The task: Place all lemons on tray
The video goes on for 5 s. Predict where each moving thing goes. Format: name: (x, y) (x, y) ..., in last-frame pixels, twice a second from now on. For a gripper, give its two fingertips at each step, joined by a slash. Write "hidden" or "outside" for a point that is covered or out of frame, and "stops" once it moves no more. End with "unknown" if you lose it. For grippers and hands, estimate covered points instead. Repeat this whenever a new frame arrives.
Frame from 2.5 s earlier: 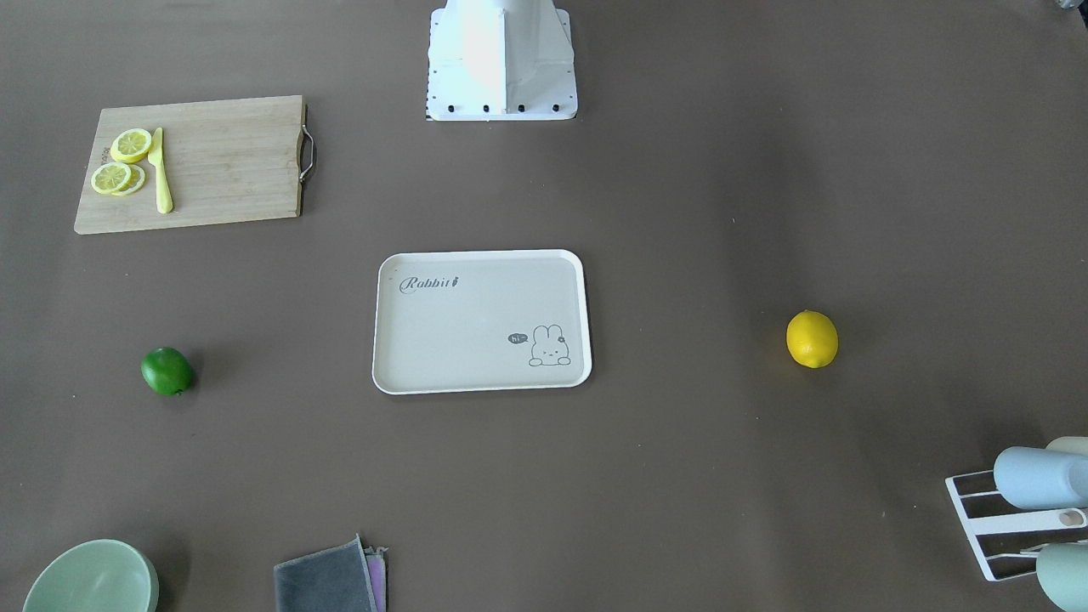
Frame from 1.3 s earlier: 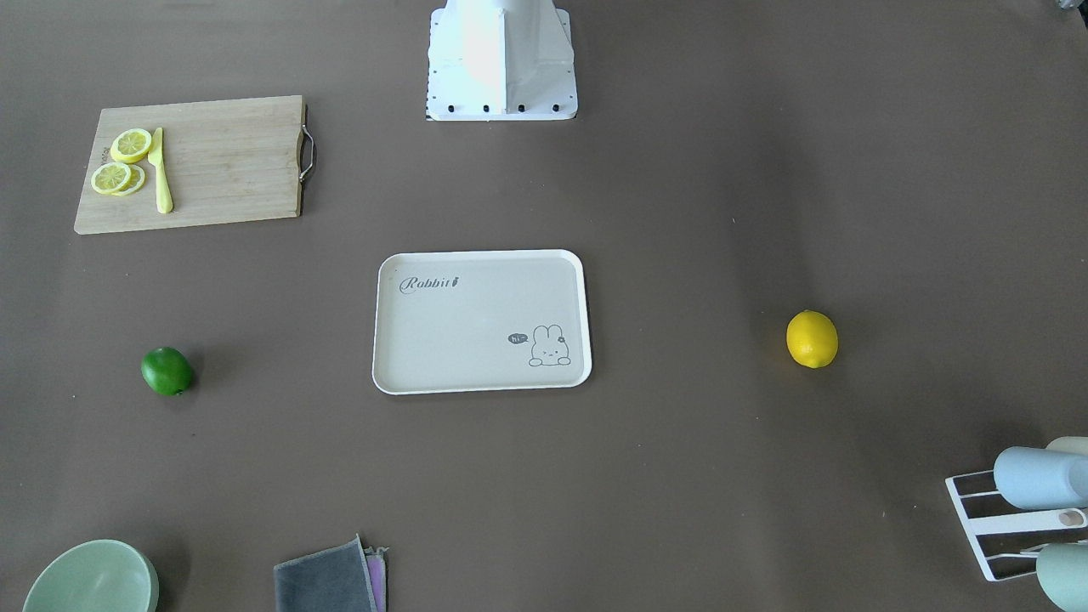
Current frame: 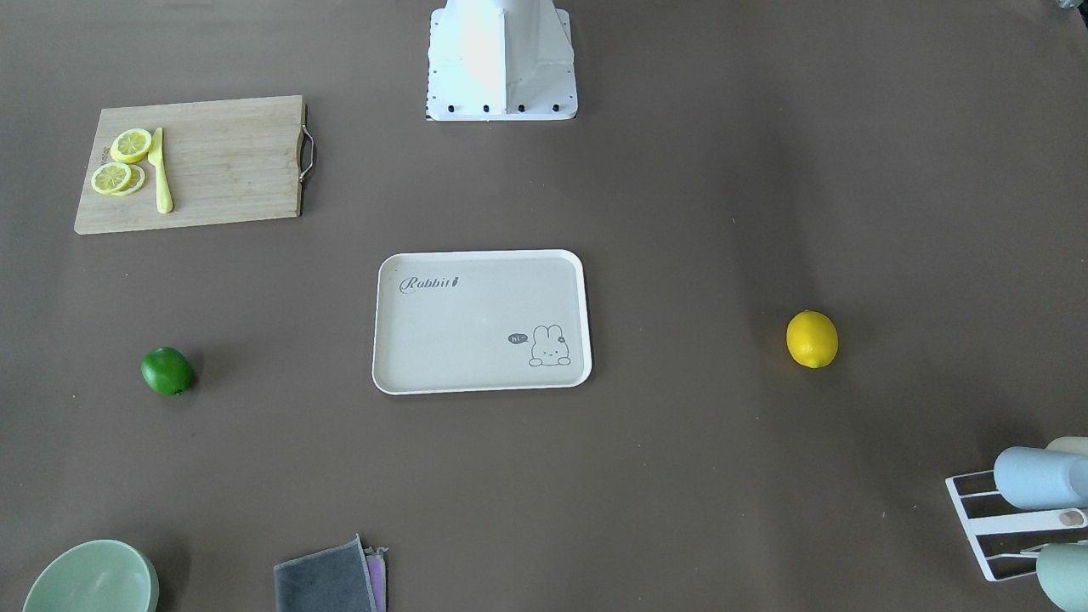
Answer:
robot's left gripper: outside outside outside outside outside outside outside outside/(1065, 251) (1063, 267)/(1003, 261) (1039, 273)/(981, 266) (1035, 275)/(976, 268)
robot's right gripper: outside outside outside outside outside (103, 310)/(27, 342) (193, 337)/(124, 368) (198, 343)/(131, 373) (190, 353)/(123, 382) (192, 369)/(127, 396) (200, 372)/(154, 390)

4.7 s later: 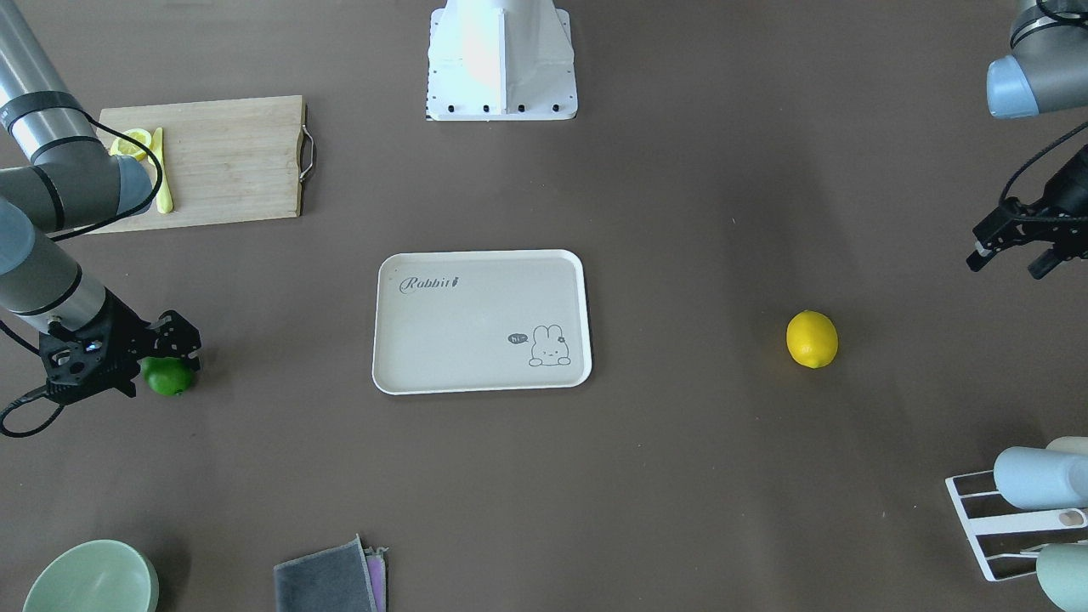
green lime: (167, 371) (183, 366) (202, 342) (217, 325) (242, 318) (286, 309) (327, 301) (357, 300) (381, 303) (405, 307) (414, 312)
yellow lemon: (813, 338) (813, 338) (813, 338) (813, 338) (813, 338) (813, 338) (813, 338) (761, 332) (673, 321) (585, 310) (559, 310)
robot's left gripper: (1037, 274)/(978, 267) (1021, 278)/(964, 270) (943, 304)/(884, 291) (869, 324)/(807, 308) (857, 333)/(796, 318) (852, 345)/(791, 331) (847, 346)/(787, 333) (816, 346)/(772, 334) (712, 336)/(669, 325) (605, 315)/(561, 306) (567, 316)/(524, 308)
robot's right gripper: (197, 368)/(134, 394) (210, 370)/(170, 386) (242, 341)/(200, 356) (244, 327)/(201, 342) (269, 321)/(227, 333) (318, 313)/(276, 324) (356, 305)/(315, 316) (385, 301)/(345, 312) (406, 313)/(366, 322) (432, 316)/(393, 324) (443, 314)/(406, 321)

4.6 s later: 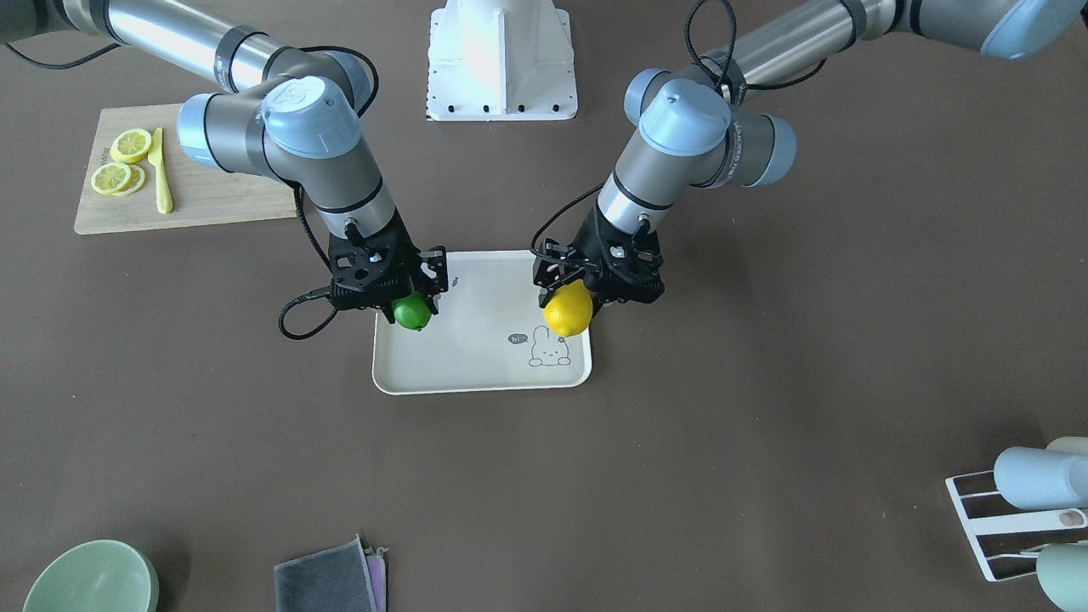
green lime: (410, 308) (415, 313) (421, 318) stops
yellow lemon: (568, 308) (557, 310) (546, 313) stops
robot's left gripper: (590, 314)/(546, 305) (565, 317)/(522, 309) (560, 318)/(517, 309) (570, 318)/(512, 307) (607, 330)/(546, 315) (753, 352)/(686, 336) (923, 318)/(856, 299) outside/(1045, 256) outside stops
robot's right gripper: (436, 314)/(398, 323) (443, 315)/(406, 322) (444, 324)/(408, 332) (458, 323)/(407, 334) (416, 351)/(348, 364) (259, 371)/(184, 384) (83, 355)/outside outside outside outside outside

